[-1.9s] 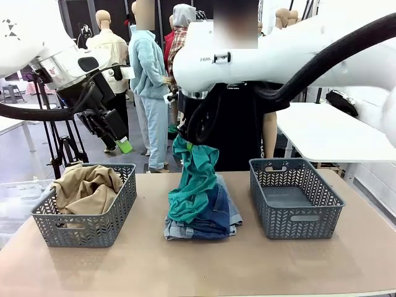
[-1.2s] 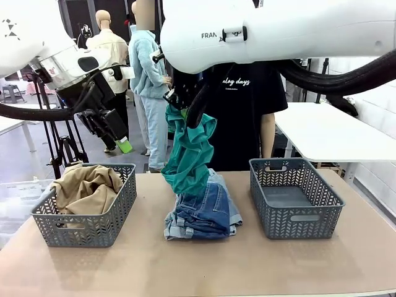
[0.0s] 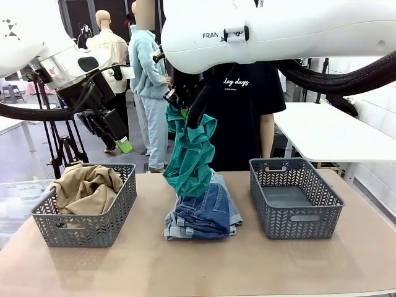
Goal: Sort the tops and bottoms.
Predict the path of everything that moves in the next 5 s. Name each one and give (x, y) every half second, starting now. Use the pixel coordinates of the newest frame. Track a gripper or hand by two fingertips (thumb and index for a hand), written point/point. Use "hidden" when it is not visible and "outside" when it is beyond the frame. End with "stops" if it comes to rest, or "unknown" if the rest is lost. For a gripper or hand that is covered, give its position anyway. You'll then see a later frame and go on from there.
teal shirt: (190, 151) (189, 151) (189, 151) (189, 151) (189, 151) (189, 151) (189, 151) (189, 151) (184, 150) (155, 146) (125, 142)
hand on the left: outside outside (103, 133)/(97, 142) (101, 130)/(96, 139) (99, 125)/(95, 135) (99, 125)/(95, 135) (99, 124)/(95, 135) (99, 124)/(95, 135) (100, 126)/(98, 137) (96, 124)/(92, 135) (91, 122)/(87, 133)
robot's left gripper: (128, 151)/(114, 148) (128, 151)/(114, 148) (128, 151)/(114, 148) (128, 151)/(114, 148) (128, 151)/(114, 148) (127, 150)/(114, 147) (79, 126)/(65, 123) (44, 112)/(29, 108) stops
robot's right gripper: (188, 115)/(185, 116) (188, 115)/(185, 116) (188, 115)/(185, 116) (188, 115)/(185, 116) (188, 115)/(185, 116) (188, 115)/(185, 116) (188, 115)/(185, 116) (188, 115)/(185, 116) (179, 113)/(176, 114) (144, 104)/(142, 105) (115, 113)/(113, 114)

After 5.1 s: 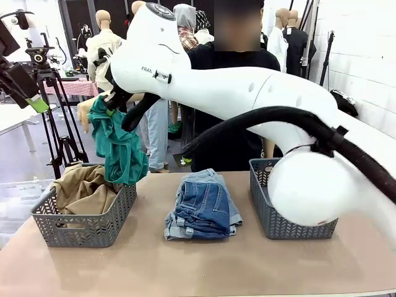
teal shirt: (119, 142) (100, 135) (93, 150) (93, 169) (92, 181) (91, 185) stops
hand on the left: (90, 122)/(86, 132) (116, 137)/(112, 144) outside outside outside outside outside outside outside outside outside
robot's right gripper: (110, 112)/(108, 113) (94, 101)/(92, 102) (89, 110)/(87, 111) (88, 146)/(87, 147) (93, 167)/(91, 168) (97, 178)/(95, 179) (101, 179)/(94, 183) (106, 173)/(90, 179) (105, 158)/(87, 163) (105, 165)/(88, 170) (105, 164)/(87, 170)

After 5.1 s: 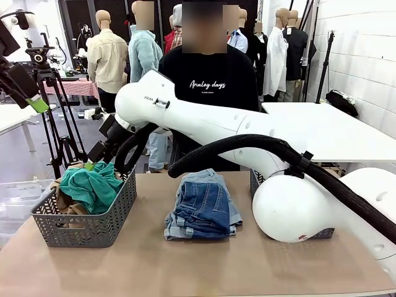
robot's right gripper: (104, 163)/(87, 169) (106, 119)/(84, 124) (129, 109)/(99, 107) (134, 103)/(100, 98) (150, 123)/(119, 120) (165, 132)/(135, 131) (165, 132)/(135, 131) (179, 137)/(150, 137) (198, 139)/(176, 145) (223, 129)/(201, 137) (291, 150)/(261, 157)

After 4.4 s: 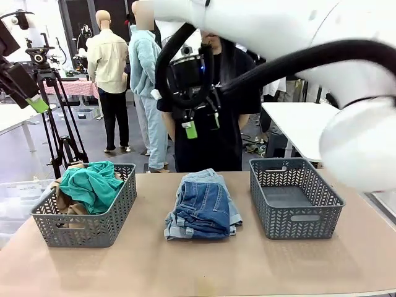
robot's left gripper: (44, 111)/(28, 107) (44, 111)/(28, 107) (44, 111)/(28, 107) (44, 111)/(28, 107) (44, 111)/(28, 107) (44, 111)/(28, 107) (44, 111)/(28, 107) (44, 111)/(28, 107) (44, 113)/(29, 108) (75, 159)/(61, 157) (96, 161)/(83, 158)
robot's right gripper: (215, 130)/(193, 138) (278, 142)/(249, 150) (302, 171)/(269, 177) (306, 172)/(273, 179) (337, 168)/(313, 179) (334, 155)/(306, 170) (333, 156)/(303, 170) (315, 139)/(290, 156) (314, 148)/(291, 159) (311, 150)/(289, 163) (311, 150)/(289, 162)

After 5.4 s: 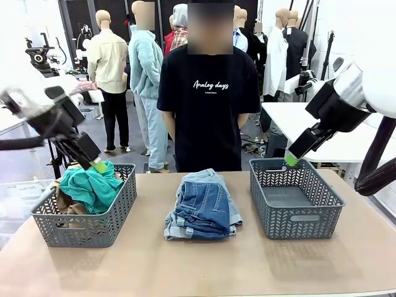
robot's left gripper: (101, 170)/(89, 167) (158, 195)/(146, 191) (184, 203)/(173, 197) (197, 200)/(186, 193) (199, 200)/(188, 193) (207, 187)/(195, 178) (200, 184)/(185, 174) (214, 195)/(196, 190) (209, 192)/(188, 188) (202, 197)/(178, 192) (207, 201)/(183, 199)

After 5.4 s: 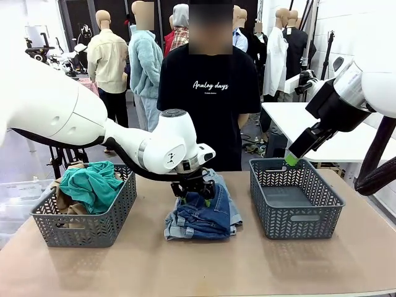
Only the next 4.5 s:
dark blue denim shorts: (203, 212) (203, 211) (199, 203) (193, 196) (191, 192) (196, 171) (196, 158) stops
hand on the right: outside outside outside outside outside outside outside outside (272, 172)/(277, 179) (323, 101)/(328, 110)
robot's left gripper: (209, 206)/(189, 205) (204, 206)/(195, 205) (199, 191)/(195, 190) (198, 157)/(193, 156) (196, 162)/(192, 161) (203, 133)/(199, 132) (201, 110)/(196, 110) (202, 115)/(197, 115) stops

